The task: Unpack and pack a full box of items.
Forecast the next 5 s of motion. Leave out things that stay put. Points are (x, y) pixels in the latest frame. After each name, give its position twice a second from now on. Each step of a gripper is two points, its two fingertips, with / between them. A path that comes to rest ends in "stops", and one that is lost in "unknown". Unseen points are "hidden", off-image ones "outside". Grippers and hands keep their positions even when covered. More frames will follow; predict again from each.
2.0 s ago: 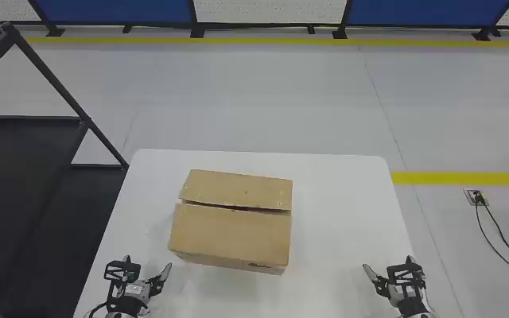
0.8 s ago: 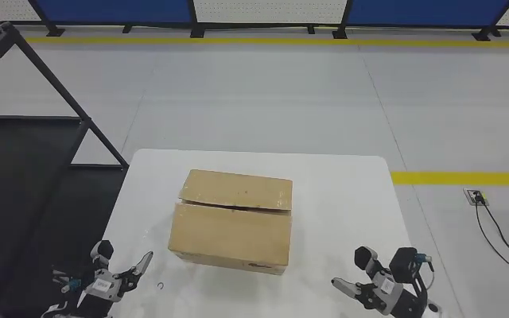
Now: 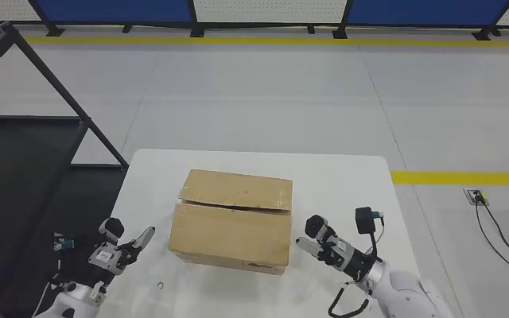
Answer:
robot's left gripper: (112, 220)/(154, 230) (117, 222)/(157, 232) (115, 221)/(152, 227) (121, 219)/(157, 227) (145, 232)/(177, 256) (148, 244)/(179, 271) stops
robot's right gripper: (298, 245)/(309, 221) (296, 236)/(302, 217) (289, 232)/(289, 216) (311, 302)/(287, 251) outside/(279, 281) (296, 303)/(284, 267) (286, 248)/(279, 236) (275, 208)/(280, 210) (273, 194)/(281, 192) (266, 169)/(275, 174) (255, 141)/(276, 155)

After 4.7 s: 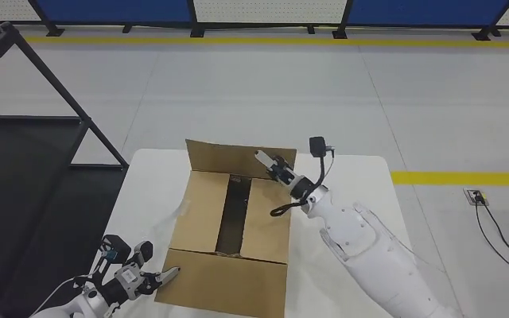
robot's left gripper: (148, 244)/(180, 271) (147, 244)/(180, 271) (148, 244)/(180, 271) (133, 237)/(165, 257) (119, 235)/(162, 241) (136, 232)/(178, 241) (140, 236)/(182, 246) (117, 236)/(161, 240) (93, 238)/(137, 240) (79, 240)/(124, 248) (97, 228)/(143, 234)
robot's right gripper: (257, 154)/(272, 163) (253, 143)/(277, 159) (257, 145)/(281, 162) (249, 152)/(265, 162) (226, 190)/(248, 187) (213, 208)/(237, 206) (205, 211)/(228, 212) (194, 197)/(214, 200) (157, 202)/(183, 199) (135, 208)/(164, 203) (131, 214)/(157, 206)

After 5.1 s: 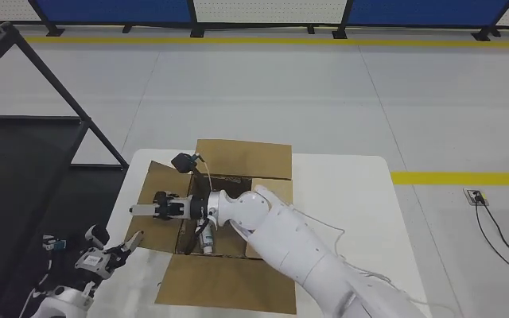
robot's left gripper: (98, 228)/(143, 234) (97, 237)/(141, 237) (92, 242)/(137, 240) (94, 245)/(138, 243) (84, 247)/(130, 243) (70, 233)/(122, 235) (65, 239)/(116, 238) (63, 250)/(113, 248) (84, 242)/(131, 245) (104, 235)/(148, 238) (107, 235)/(151, 238)
robot's right gripper: (132, 212)/(157, 202) (163, 186)/(178, 174) (194, 183)/(204, 170) (219, 187)/(225, 172) (233, 180)/(234, 169) (246, 184)/(244, 173) (177, 210)/(193, 202) (130, 224)/(161, 210) (128, 213)/(162, 204) (130, 205)/(159, 196) (158, 185)/(175, 175)

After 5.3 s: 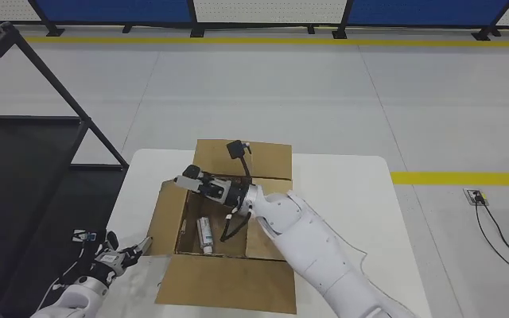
robot's left gripper: (110, 236)/(153, 239) (111, 237)/(154, 239) (101, 236)/(146, 238) (98, 235)/(144, 237) (102, 228)/(148, 231) (106, 215)/(152, 219) (105, 198)/(155, 204) (90, 185)/(149, 194) (149, 187)/(194, 207) (171, 190)/(211, 208) (218, 205)/(247, 211)
robot's right gripper: (177, 182)/(186, 174) (188, 188)/(193, 180) (197, 189)/(199, 180) (206, 196)/(206, 184) (220, 201)/(219, 186) (228, 199)/(226, 185) (239, 200)/(235, 185) (245, 203)/(240, 186) (270, 221)/(267, 190) (293, 224)/(290, 194) (294, 247)/(295, 207)

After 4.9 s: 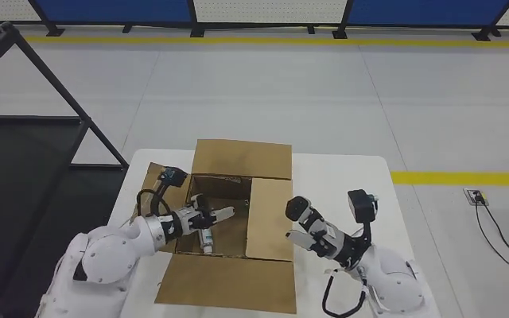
robot's left gripper: (204, 201)/(234, 211) (239, 212)/(265, 211) (256, 208)/(280, 211) (278, 203)/(306, 219) (307, 208)/(342, 227) (319, 215)/(354, 228) (311, 199)/(344, 211) (224, 166)/(239, 173) (174, 179)/(172, 186) (153, 184)/(141, 192) (147, 191)/(133, 200)
robot's right gripper: (289, 240)/(289, 202) (312, 262)/(313, 219) (320, 273)/(319, 226) (323, 279)/(322, 229) (357, 304)/(351, 247) (348, 314)/(341, 255) (324, 278)/(332, 243) (309, 273)/(325, 249) (299, 261)/(317, 244) (291, 255)/(309, 241) (271, 246)/(297, 225)

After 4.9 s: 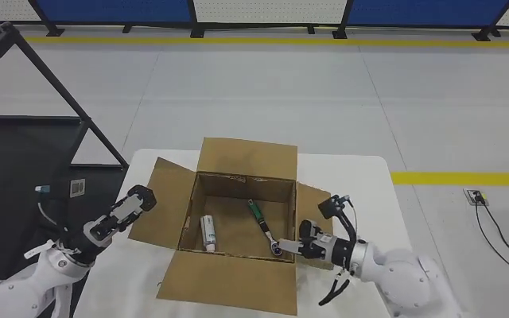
green-handled ratchet wrench: (266, 228) (266, 228) (266, 228) (266, 228) (266, 228) (265, 227) (263, 225) (259, 222) (276, 209) (334, 195) (380, 207)
robot's left gripper: (150, 191)/(137, 199) (119, 200)/(97, 214) (115, 210)/(94, 226) (108, 204)/(82, 215) (98, 205)/(71, 216) (100, 206)/(76, 216) (101, 206)/(78, 216) (104, 206)/(82, 216) (113, 203)/(93, 214) (123, 204)/(106, 214) (131, 204)/(116, 214)
robot's right gripper: (277, 246)/(301, 228) (222, 243)/(259, 210) (216, 225)/(255, 194) (235, 221)/(275, 197) (249, 230)/(283, 207) (258, 229)/(273, 219) (260, 229)/(268, 224) (251, 220)/(256, 216) (252, 214)/(257, 210) (331, 180)/(340, 179) (375, 205)/(383, 205)

